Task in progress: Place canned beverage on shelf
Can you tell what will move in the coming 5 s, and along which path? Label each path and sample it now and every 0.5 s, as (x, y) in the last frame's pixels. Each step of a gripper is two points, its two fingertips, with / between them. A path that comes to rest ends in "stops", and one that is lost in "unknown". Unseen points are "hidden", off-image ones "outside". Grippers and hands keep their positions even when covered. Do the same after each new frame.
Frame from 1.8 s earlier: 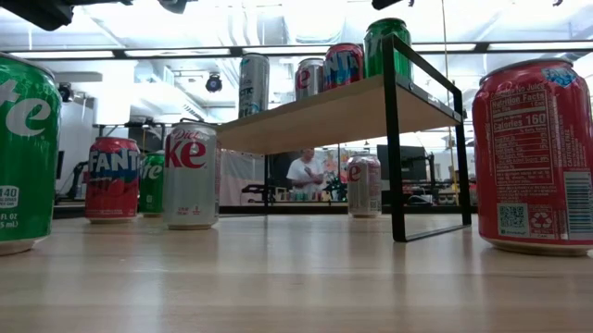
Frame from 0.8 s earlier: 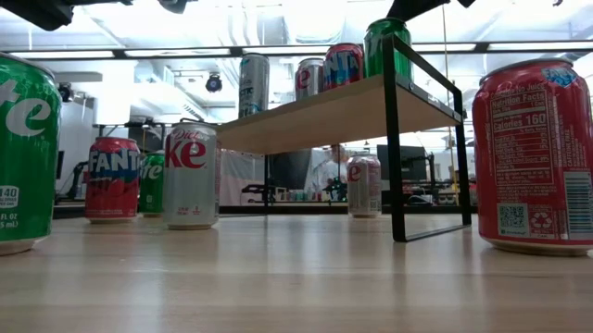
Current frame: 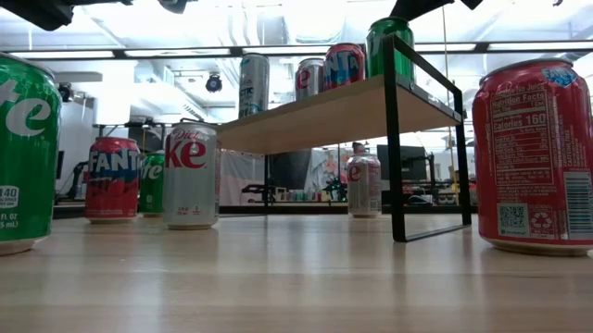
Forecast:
green Sprite can: (390, 55) (393, 54) (393, 54) (396, 54) stops
robot's right gripper: (391, 29)/(391, 29) (370, 8)/(371, 8) (357, 23)/(358, 23) (364, 27)/(364, 27) (372, 32)/(373, 32) (373, 30)/(373, 30) (378, 16)/(378, 16) (374, 2)/(375, 2) outside outside (339, 4)/(339, 5)

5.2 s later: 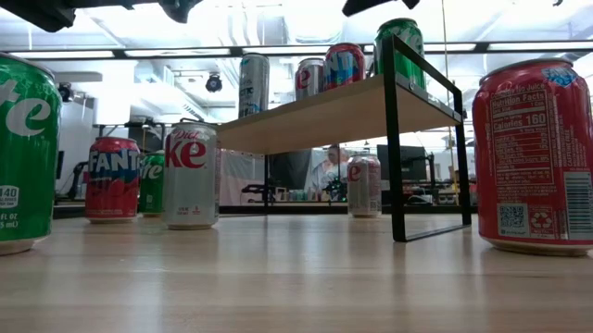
robot's right gripper: (345, 17)/(345, 17) (351, 40)/(351, 40) (346, 51)/(347, 51) (353, 56)/(353, 56) (355, 56)/(355, 56) (361, 56)/(361, 56) (359, 49)/(359, 49) (352, 7)/(352, 8) (386, 15)/(386, 16) (390, 29)/(391, 29) (385, 25)/(385, 25)

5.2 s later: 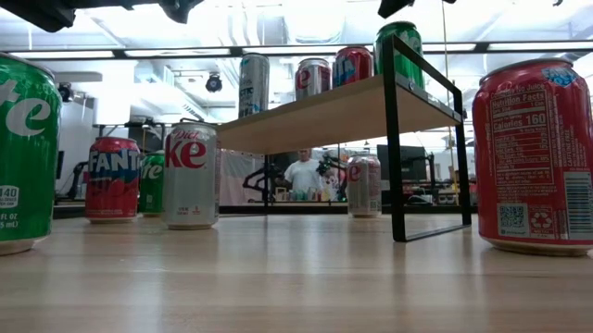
robot's right gripper: (379, 15)/(379, 16) (371, 9)/(371, 9) outside (339, 28)/(340, 28) (340, 41)/(340, 41) (351, 50)/(352, 50) (345, 53)/(345, 53) (345, 47)/(345, 47) (340, 15)/(340, 16) outside outside

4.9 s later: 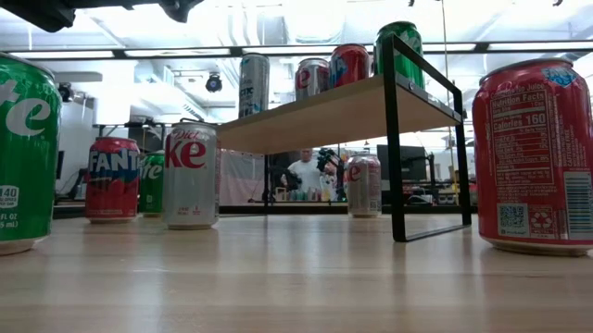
robot's right gripper: outside outside outside (395, 21)/(395, 22) (390, 33)/(390, 34) (384, 43)/(385, 44) (352, 17)/(352, 17) (351, 41)/(351, 41) (353, 46)/(354, 47) (361, 52)/(361, 52) (347, 44)/(347, 44)

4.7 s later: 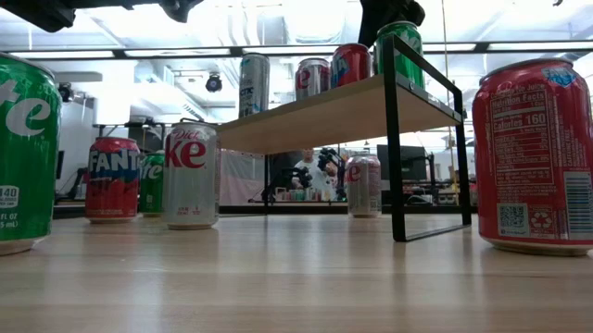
robot's right gripper: (362, 51)/(362, 51) (333, 40)/(334, 41) (330, 51)/(330, 51) (330, 45)/(330, 46) (329, 36)/(329, 36) (341, 51)/(341, 51) (351, 54)/(351, 54) (350, 51)/(351, 51) (333, 32)/(333, 32) outside outside

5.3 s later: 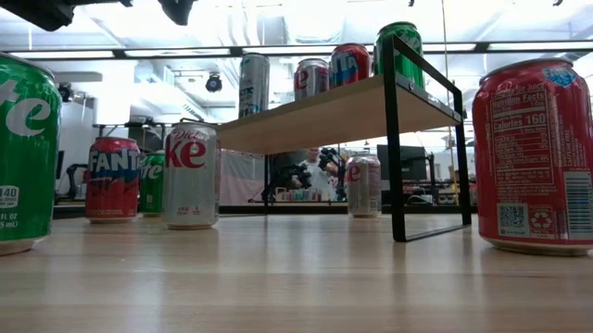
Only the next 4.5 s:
green Sprite can: (11, 154) (11, 154) (11, 154) (11, 154) (11, 154) (11, 154) (11, 154) (13, 154) (18, 151) (25, 107)
robot's left gripper: outside outside outside (125, 23)/(125, 23) outside (45, 8)/outside (58, 52)/outside (52, 83)/outside (52, 123)/outside (67, 31)/outside
robot's right gripper: outside outside outside outside outside outside outside/(454, 0) (453, 9)/(453, 10) (453, 9)/(453, 9) outside

